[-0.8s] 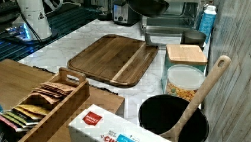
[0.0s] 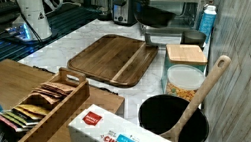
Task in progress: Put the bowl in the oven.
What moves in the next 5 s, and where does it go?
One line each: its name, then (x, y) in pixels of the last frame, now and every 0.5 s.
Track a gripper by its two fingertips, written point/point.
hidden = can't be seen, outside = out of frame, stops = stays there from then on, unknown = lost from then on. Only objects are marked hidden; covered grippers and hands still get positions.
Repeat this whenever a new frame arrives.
black bowl: (155, 16) (159, 17) (163, 18) (166, 19) (166, 14) (164, 8) (163, 10) (161, 13) (160, 16) stops
robot gripper: (138, 13)/(142, 11) (153, 16)/(155, 13) (168, 18)/(169, 15) (177, 22)/(175, 19) (176, 18)/(173, 15) (172, 12)/(169, 9) (171, 16)/(168, 12) (170, 21)/(166, 17) (169, 27)/(165, 22) (174, 21)/(172, 16) (179, 15)/(179, 10)

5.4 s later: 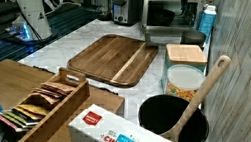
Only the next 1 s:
robot gripper: (183, 10)/(184, 5) (182, 12)/(183, 7) (180, 14)/(182, 9)

